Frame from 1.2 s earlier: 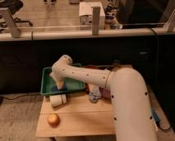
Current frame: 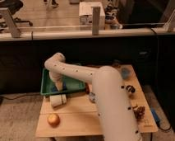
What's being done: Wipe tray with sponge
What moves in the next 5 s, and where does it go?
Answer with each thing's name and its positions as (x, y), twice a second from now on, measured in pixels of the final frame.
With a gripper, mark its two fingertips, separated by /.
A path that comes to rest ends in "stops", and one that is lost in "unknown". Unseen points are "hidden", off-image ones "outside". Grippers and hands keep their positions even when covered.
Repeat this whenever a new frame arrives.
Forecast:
blue sponge: (59, 88) (59, 88) (60, 88) (63, 86) (60, 84) (62, 85) (65, 85) (62, 87) (62, 87) (66, 85) (64, 86)
robot's right gripper: (61, 90)/(53, 78) (63, 91)/(58, 83) (62, 86)/(61, 85) (65, 82)/(65, 82) (61, 82)/(60, 82) (65, 86)/(64, 85) (66, 82)/(66, 81) (59, 86)/(59, 86) (66, 85)/(66, 84) (66, 83)/(66, 82) (58, 85)/(57, 85)

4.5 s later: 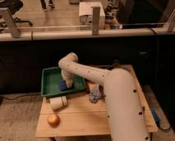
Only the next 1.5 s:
blue sponge: (66, 85) (64, 86) (62, 88) (60, 89)
robot's right gripper: (66, 83)/(66, 82) (58, 85)/(57, 85) (61, 87)/(60, 87) (60, 87)/(60, 87)

